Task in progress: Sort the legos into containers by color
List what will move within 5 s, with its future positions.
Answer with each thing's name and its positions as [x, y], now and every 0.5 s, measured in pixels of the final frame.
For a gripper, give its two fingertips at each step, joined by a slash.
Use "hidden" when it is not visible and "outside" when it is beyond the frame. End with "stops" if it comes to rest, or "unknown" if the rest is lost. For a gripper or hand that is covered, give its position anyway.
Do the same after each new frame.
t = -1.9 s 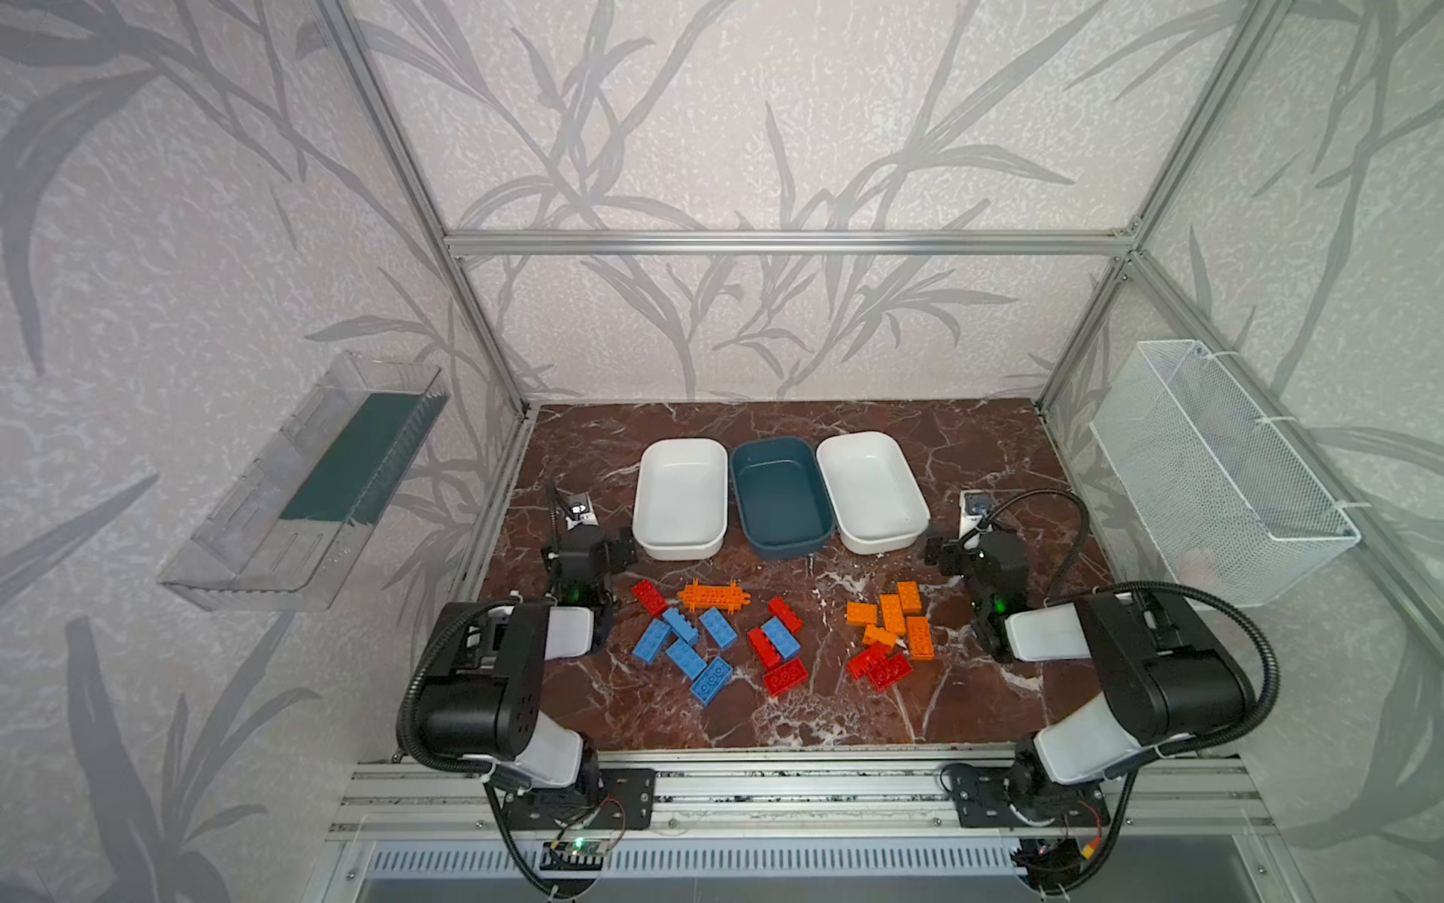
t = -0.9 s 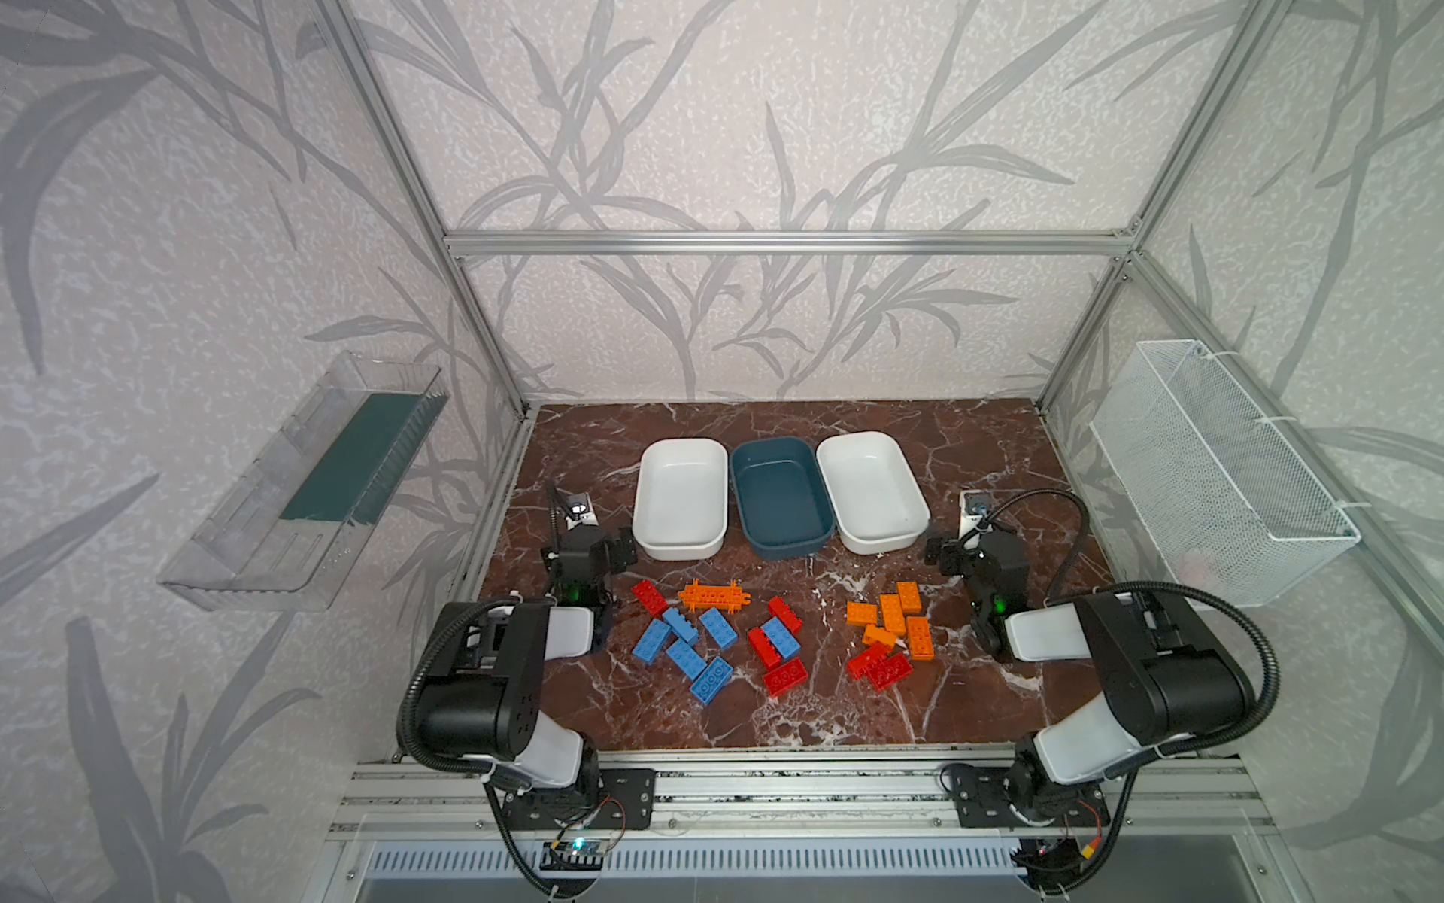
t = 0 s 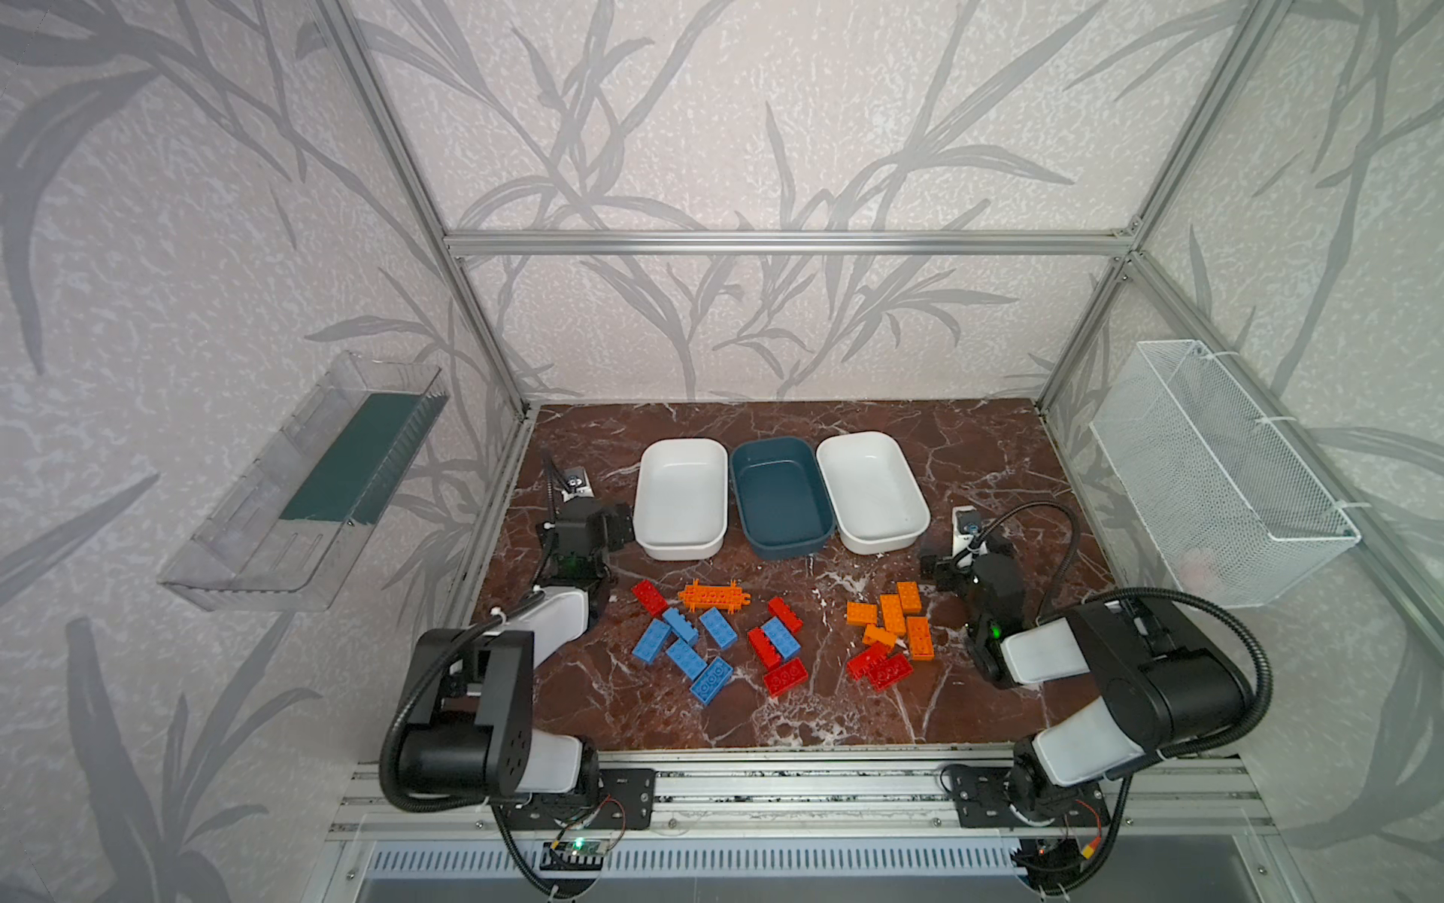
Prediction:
small orange brick: [909, 596] [909, 596] [909, 596] [909, 596] [909, 596] [909, 598] hidden hidden hidden hidden [860, 481]
robot's left gripper: [561, 514]/[616, 504] [622, 502]/[682, 502] [723, 560]/[779, 581] [737, 582]/[793, 607] [722, 577]/[779, 600] [714, 577]/[771, 599] [710, 580]/[768, 602] [722, 570]/[780, 594] [747, 536]/[802, 558] [746, 532]/[800, 552] [769, 581]/[823, 611]
robot's right gripper: [930, 534]/[985, 529] [948, 445]/[1012, 446] [942, 552]/[985, 553] [915, 601]/[947, 602] [904, 602]/[932, 603] [898, 590]/[921, 591] [904, 598]/[921, 599] [909, 545]/[926, 545] [854, 483]/[869, 482] [848, 478]/[874, 478] [898, 540]/[928, 541]

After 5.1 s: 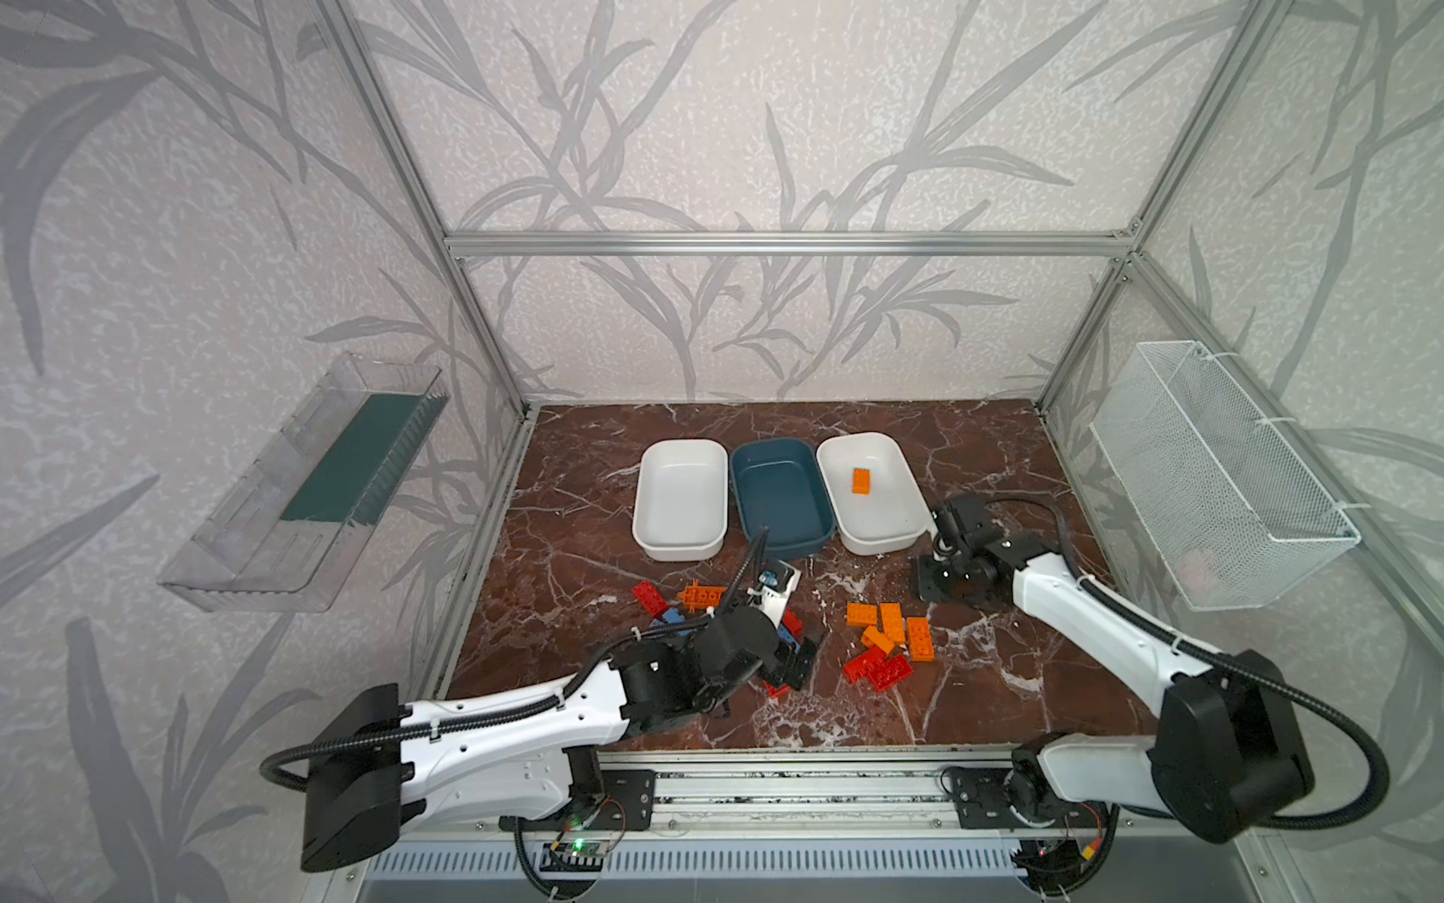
orange rectangular brick: [921, 637] [921, 637] [921, 637] [923, 639] hidden [882, 494] stops
robot's left gripper: [769, 598]/[822, 631] [761, 612]/[814, 646] [754, 613]/[808, 645] [752, 611]/[806, 643] [743, 600]/[799, 629] [726, 562]/[782, 581] [727, 553]/[782, 571] [723, 553]/[779, 569] [748, 614]/[800, 641] stops
robot's right gripper: [908, 583]/[939, 585] [912, 631]/[942, 633] [909, 637]/[934, 638] [912, 637]/[929, 638] [906, 571]/[923, 571] [874, 495]/[889, 495] [866, 491]/[885, 490] [880, 491]/[907, 492] [896, 608]/[925, 607] [887, 622]/[914, 622] [882, 631]/[904, 630]

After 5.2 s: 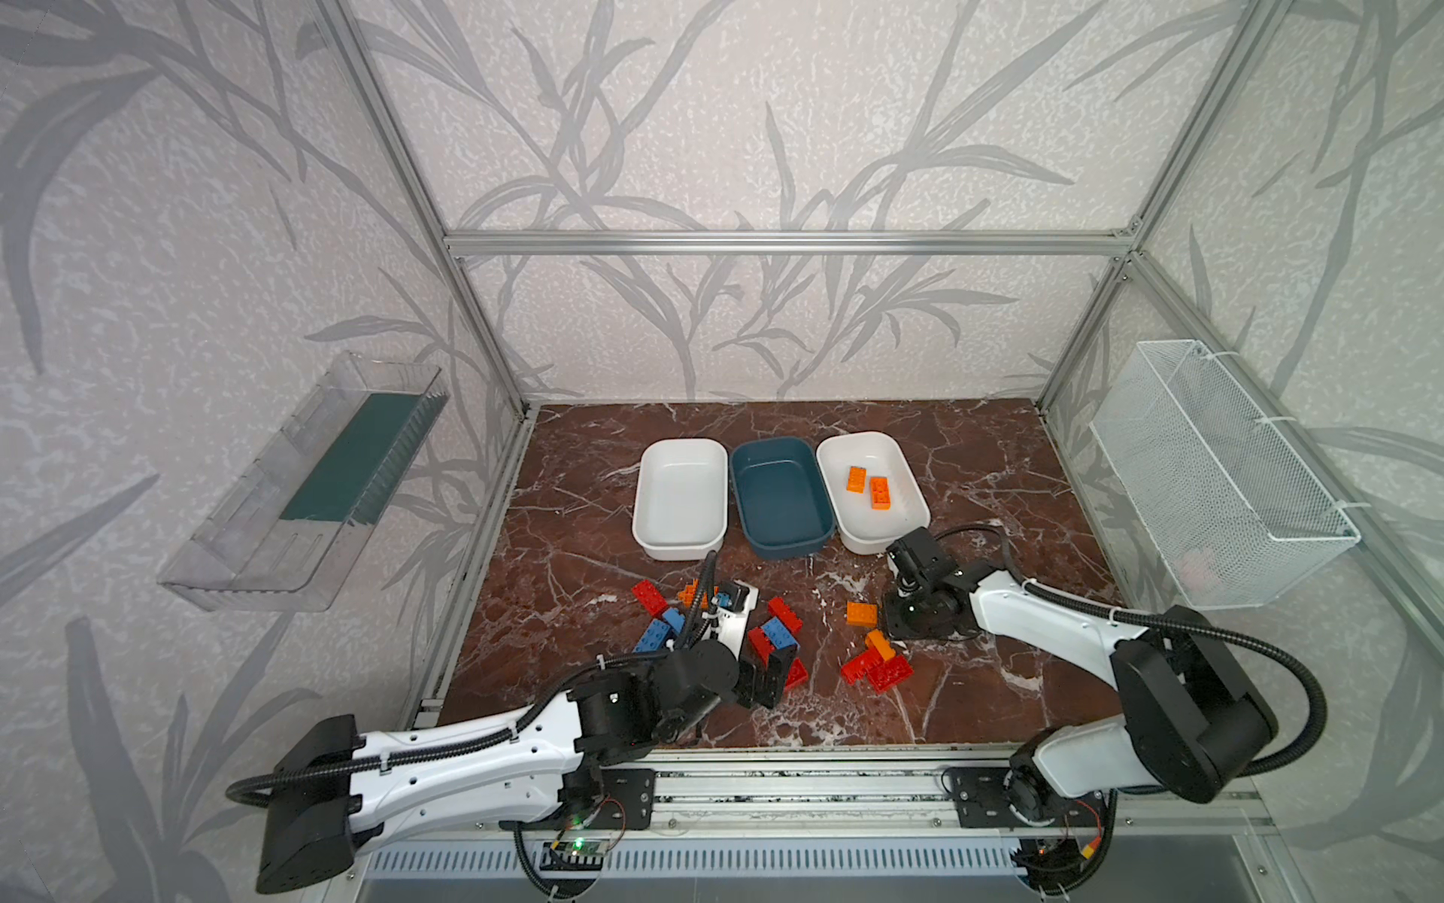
robot's left gripper: [742, 622]/[795, 649] [736, 618]/[791, 645] [753, 596]/[808, 624] [739, 578]/[795, 600] [725, 591]/[780, 611] [733, 639]/[784, 664] [719, 647]/[768, 670] [703, 649]/[753, 670] [697, 648]/[747, 668] [703, 642]/[753, 663] [734, 596]/[787, 610]
robot's right gripper: [884, 626]/[900, 625] [880, 568]/[897, 567] [858, 507]/[873, 507] [843, 513]/[867, 512] [861, 519]/[889, 518] [859, 625]/[895, 619] [852, 623]/[888, 621] [843, 622]/[875, 621] [838, 614]/[863, 612] [857, 541]/[883, 539] [867, 507]/[890, 508]

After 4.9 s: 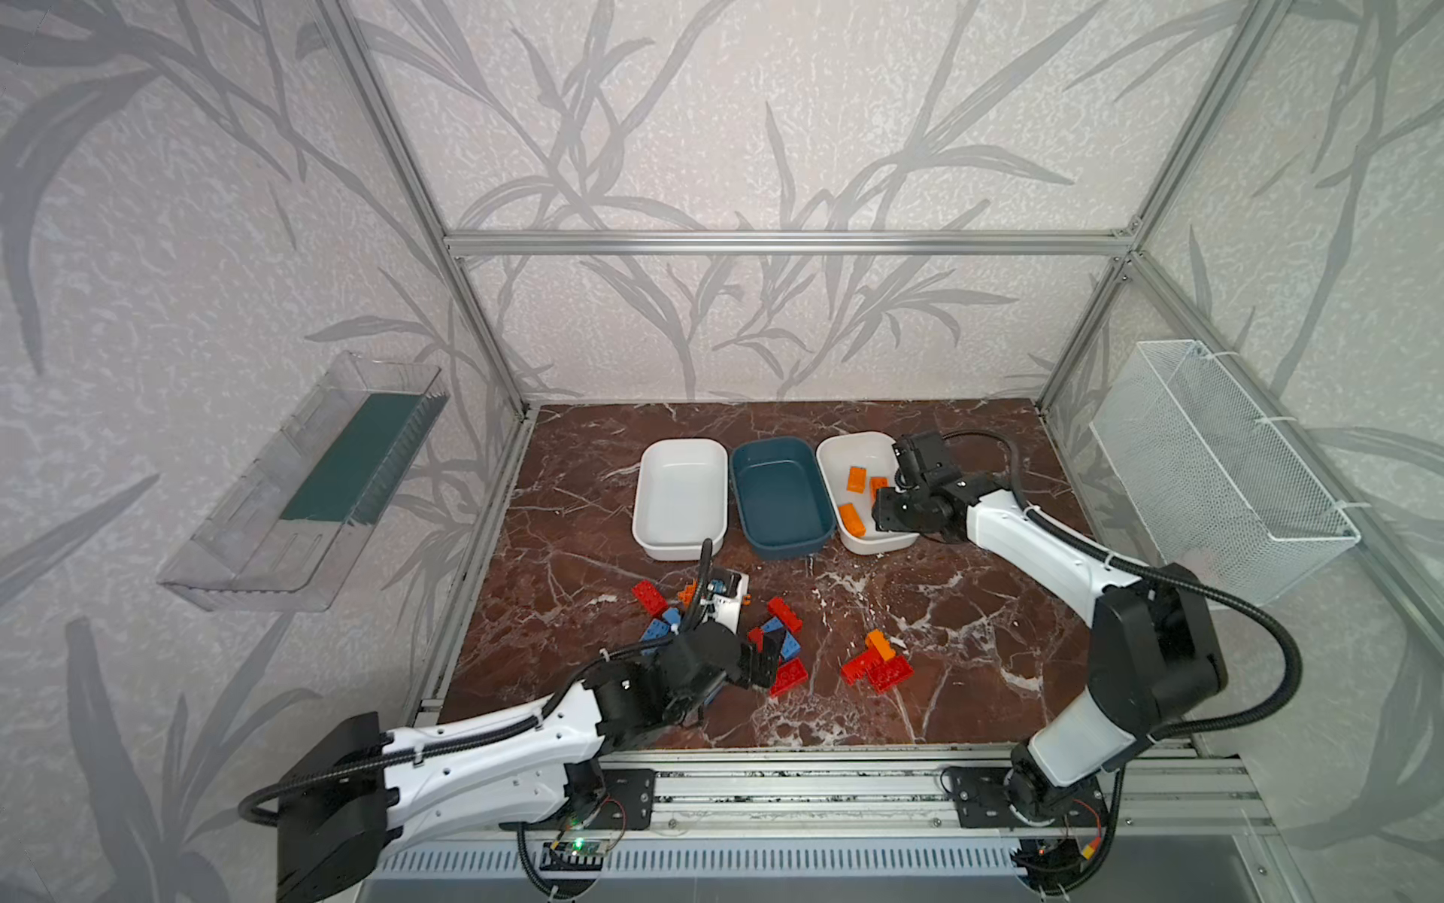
small orange brick: [880, 646] [880, 646] [880, 646] [880, 646] [880, 646] hidden hidden [898, 612] hidden hidden hidden
robot's left gripper: [730, 611]/[784, 630] [760, 575]/[812, 591] [747, 588]/[798, 602] [743, 640]/[792, 660] [735, 651]/[783, 670] [727, 650]/[775, 669] [724, 649]/[773, 666] [712, 644]/[766, 659] [699, 609]/[754, 611] [694, 595]/[749, 596] [676, 606]/[730, 603]
robot's right gripper: [875, 511]/[899, 512] [848, 501]/[871, 502] [860, 516]/[889, 517] [869, 610]/[896, 606] [864, 634]/[888, 631] [869, 635]/[884, 633] [882, 621]/[894, 619] [896, 566]/[909, 565] [872, 507]/[883, 507] [844, 462]/[868, 462] [796, 504]/[826, 498]

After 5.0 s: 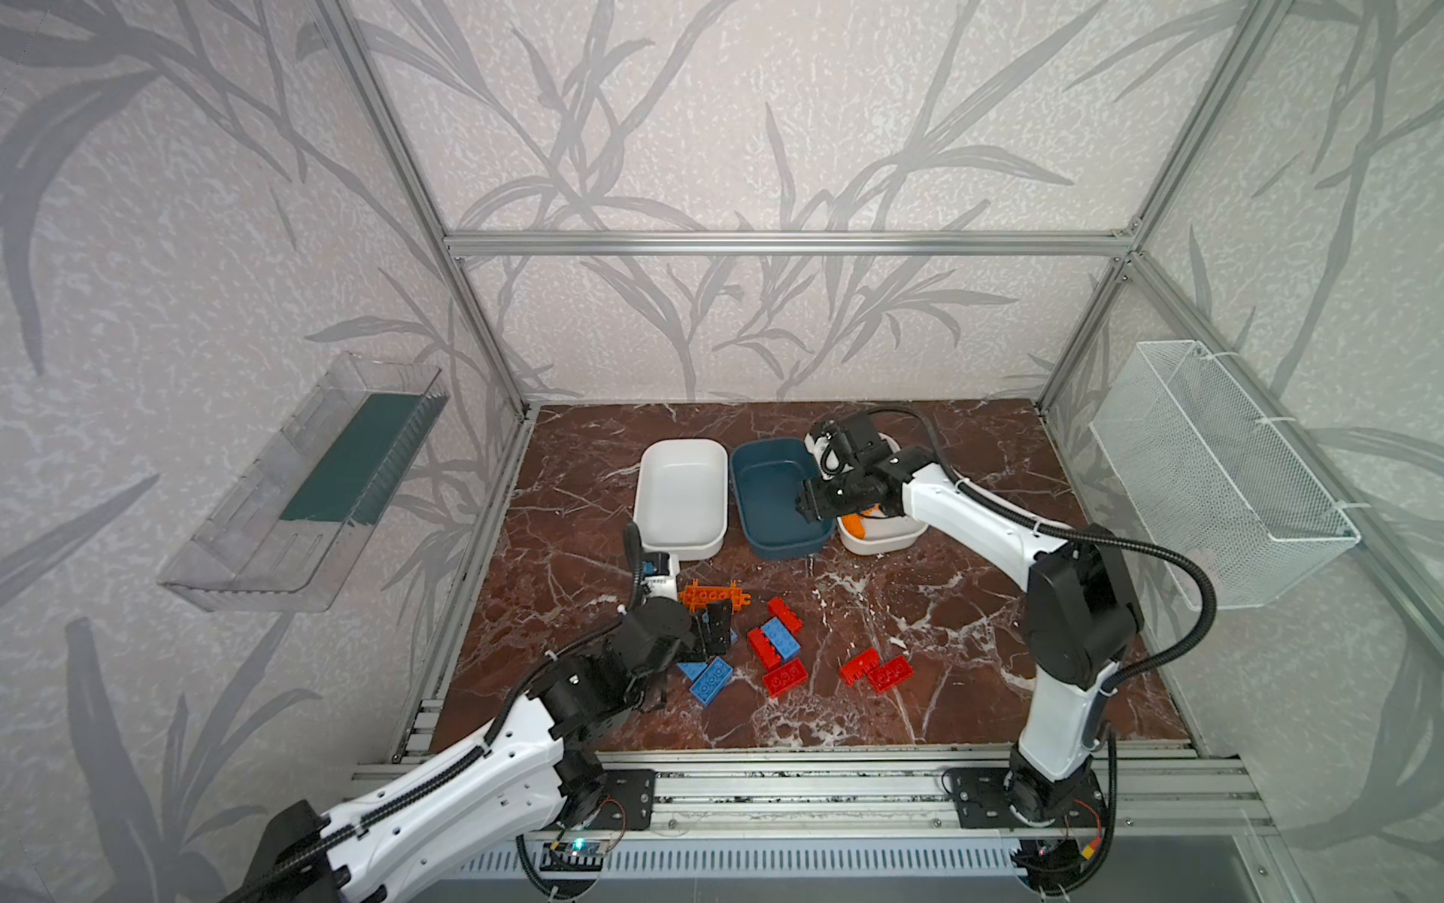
long orange lego chassis: [715, 596] [715, 596] [715, 596] [716, 597] [721, 595] [733, 584] [771, 552] [853, 497] [881, 482] stops
robot's left gripper: [676, 606]/[730, 603] [654, 639]/[703, 634] [647, 650]/[695, 644] [645, 650]/[693, 643] [644, 650]/[692, 643] [644, 651]/[694, 645] [653, 638]/[705, 633] [714, 589]/[768, 589] [737, 575]/[792, 579] [703, 604]/[756, 606] [675, 634]/[725, 633]
robot's right gripper: [796, 504]/[826, 498] [727, 590]/[755, 569] [697, 603]/[722, 580] [696, 609]/[717, 586] [703, 603]/[718, 587] [717, 598]/[729, 586] [746, 559]/[758, 546] [855, 486]/[870, 481] [854, 477]/[879, 474] [822, 513]/[847, 506] [785, 611]/[807, 598]

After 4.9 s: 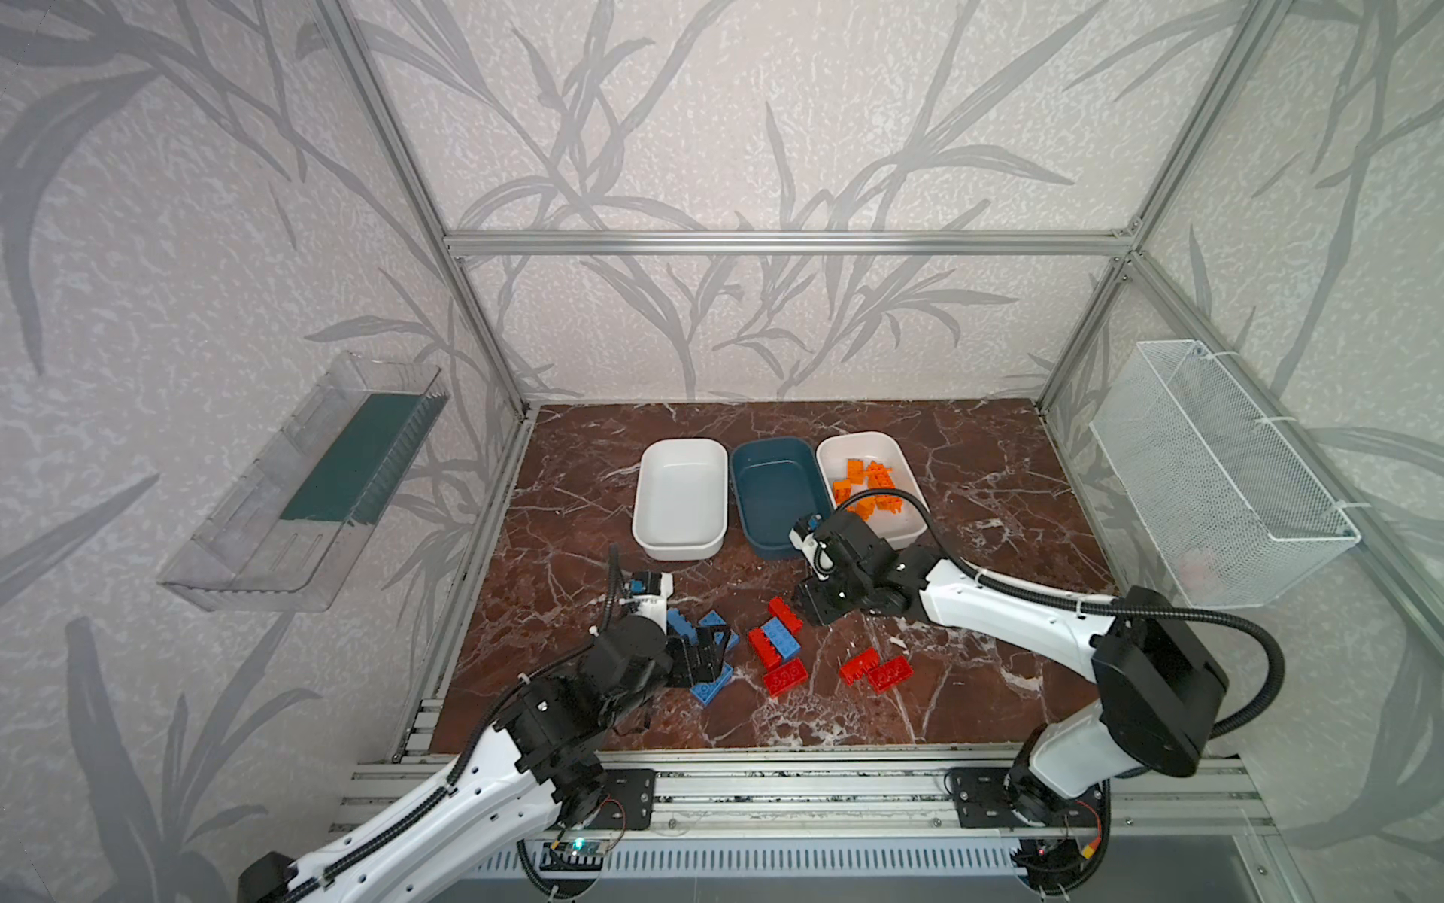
red brick: [785, 614] [785, 614] hidden [799, 528] [793, 492] stops
robot's left gripper: [679, 631]/[729, 630] [667, 645]/[715, 642] [665, 647]/[713, 644] [667, 646]/[715, 643] [680, 624]/[734, 625] [702, 592]/[757, 597] [712, 612]/[763, 617] [735, 652]/[785, 668] [741, 657]/[792, 675] [732, 656]/[782, 673] [723, 655]/[774, 672]
robot's right gripper: [792, 603]/[815, 591] [779, 624]/[797, 613] [783, 615]/[793, 610] [791, 557]/[801, 551] [790, 489]/[800, 486] [783, 476]/[808, 470] [806, 532]/[838, 520] [847, 642]/[885, 624] [841, 668]/[879, 646] [842, 677]/[873, 658] [832, 652]/[862, 634]

